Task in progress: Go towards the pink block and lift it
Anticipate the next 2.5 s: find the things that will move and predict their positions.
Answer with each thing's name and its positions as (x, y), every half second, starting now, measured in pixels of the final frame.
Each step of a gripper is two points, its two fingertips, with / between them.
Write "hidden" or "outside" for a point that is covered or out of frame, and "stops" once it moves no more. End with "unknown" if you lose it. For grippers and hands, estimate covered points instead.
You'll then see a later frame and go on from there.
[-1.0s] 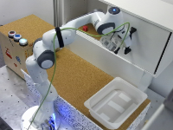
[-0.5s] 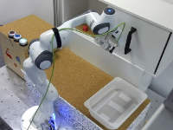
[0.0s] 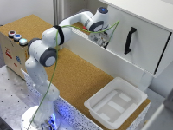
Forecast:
gripper: (106, 41)/(98, 36) (97, 35)/(88, 31) (90, 29)/(82, 26) (90, 28)/(82, 25) (90, 27)/(83, 25) (88, 26)/(85, 25)

